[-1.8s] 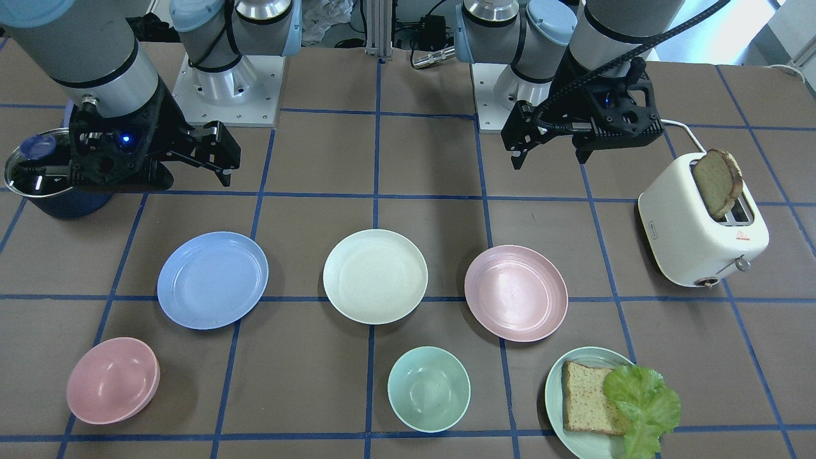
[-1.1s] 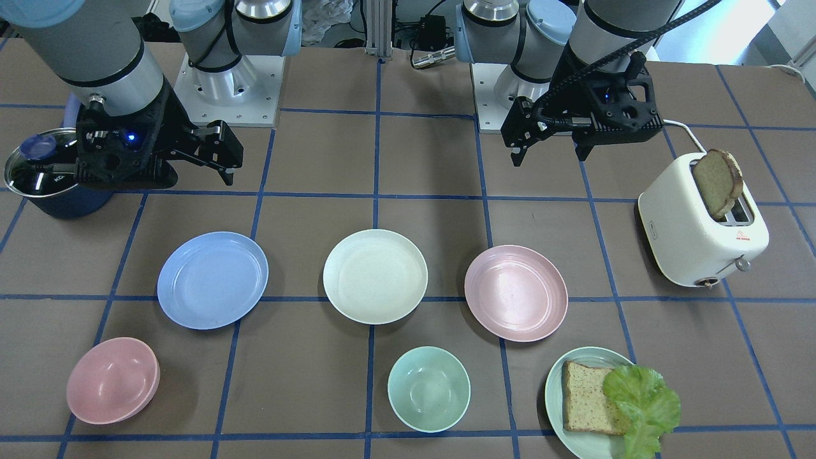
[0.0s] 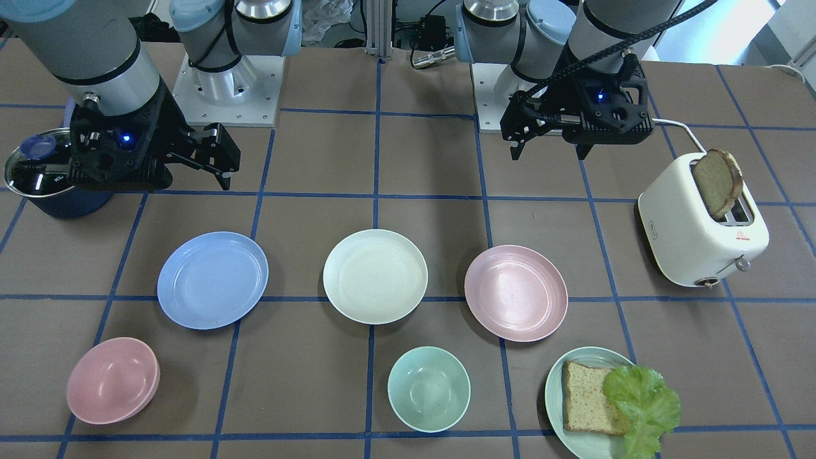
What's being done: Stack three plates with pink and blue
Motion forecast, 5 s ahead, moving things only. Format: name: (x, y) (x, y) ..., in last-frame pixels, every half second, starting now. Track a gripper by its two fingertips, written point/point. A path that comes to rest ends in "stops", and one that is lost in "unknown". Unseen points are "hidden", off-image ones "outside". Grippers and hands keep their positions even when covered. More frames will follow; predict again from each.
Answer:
pink plate: (515, 293) (515, 293) (515, 293) (515, 293) (515, 293) (515, 293) (515, 293) (516, 293) (517, 293) (519, 293) (497, 289)
robot's left gripper: (576, 155)/(516, 155) (575, 154)/(515, 155) (573, 160)/(514, 162) (570, 162)/(512, 164) (566, 176)/(509, 178) (532, 229)/(483, 240) (494, 261)/(450, 272) (492, 284)/(451, 293) (484, 291)/(456, 298) (474, 296)/(472, 297) (463, 291)/(461, 291)
robot's right gripper: (226, 185)/(159, 187) (225, 185)/(158, 187) (225, 185)/(157, 187) (224, 185)/(157, 187) (213, 187)/(146, 189) (208, 189)/(141, 191) (205, 192)/(137, 194) (199, 194)/(131, 196) (178, 198)/(110, 200) (162, 201)/(96, 203) (159, 204)/(94, 205)

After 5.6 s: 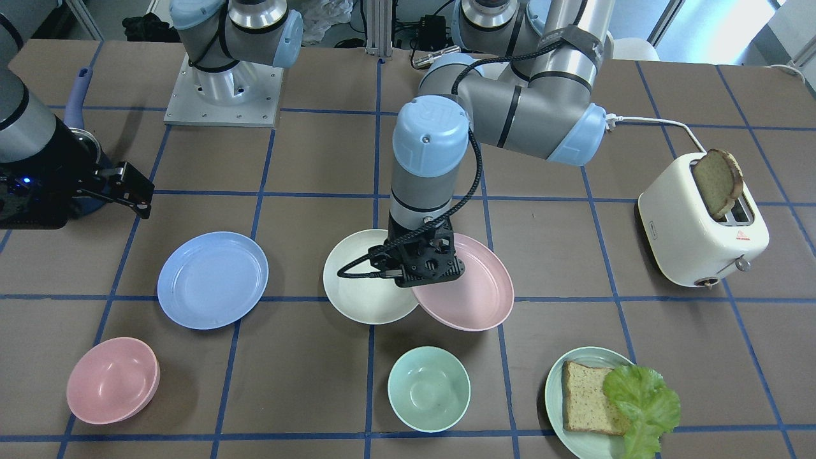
pink plate: (462, 282) (435, 279) (409, 277) (383, 274) (379, 275) stops
robot's left gripper: (408, 280)/(406, 280) (354, 264)/(352, 264) (339, 269)/(337, 270) (342, 272)/(332, 274) (361, 268)/(315, 277) (435, 259)/(381, 267) (527, 209)/(469, 214) (551, 175)/(491, 179) (566, 153)/(506, 159) (572, 155)/(512, 162) (575, 160)/(515, 167)
robot's right gripper: (147, 214)/(84, 214) (146, 231)/(87, 231) (144, 238)/(89, 236) (152, 244)/(101, 245) (164, 247)/(120, 250) (172, 257)/(135, 260) (177, 277)/(142, 280) (181, 285)/(148, 288) (180, 287)/(152, 290) (175, 291)/(164, 292) (166, 296)/(163, 297)

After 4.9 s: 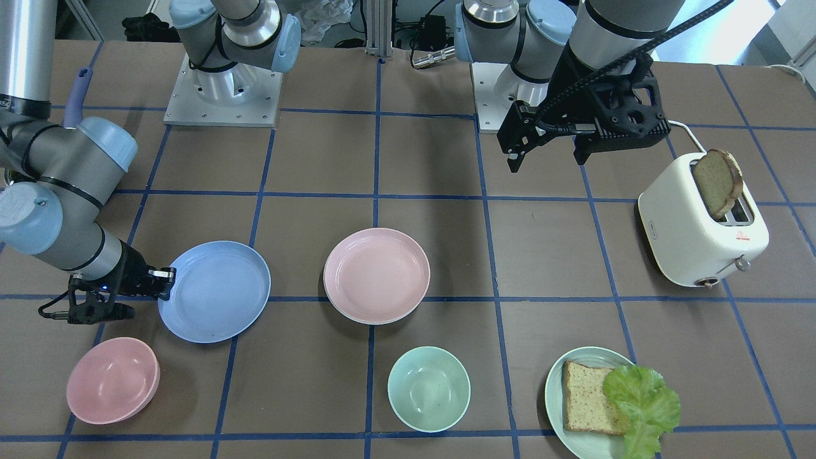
blue plate: (214, 291) (215, 292) (224, 292) (252, 287) (280, 282) (306, 276) (329, 266) (348, 259) (357, 260) (366, 261) (374, 262)
robot's right gripper: (168, 295)/(165, 295) (165, 298)/(162, 299) (164, 293)/(161, 293) (171, 290)/(169, 290) (217, 279)/(214, 279) (254, 268)/(251, 267) (284, 256)/(282, 256) (297, 249)/(294, 249) (311, 249)/(309, 249) (323, 249)/(321, 249) (327, 252)/(324, 251)

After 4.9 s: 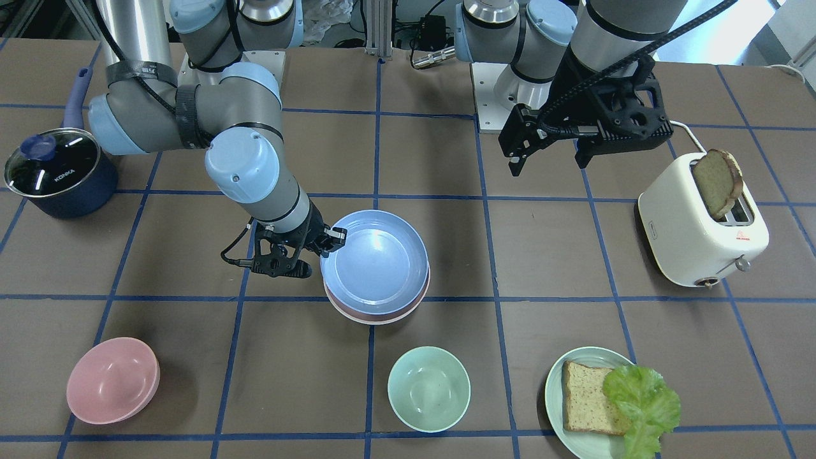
robot's right gripper: (326, 251)/(324, 251) (327, 254)/(325, 254) (328, 256)/(325, 256) (328, 257)/(326, 257) (332, 259)/(321, 258) (337, 265)/(305, 263) (329, 276)/(292, 275) (288, 270)/(245, 272) (239, 238)/(188, 240) (234, 203)/(166, 206) (245, 181)/(179, 186)

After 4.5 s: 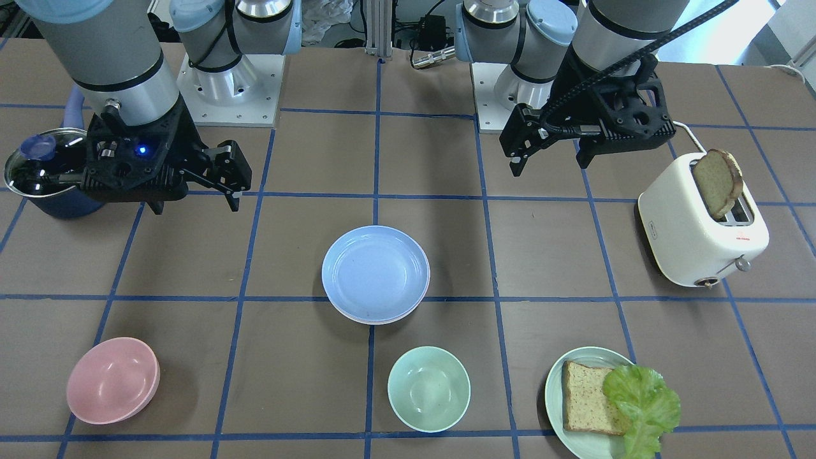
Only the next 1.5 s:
robot's right gripper: (234, 204)/(166, 207) (245, 181)/(178, 186) stops

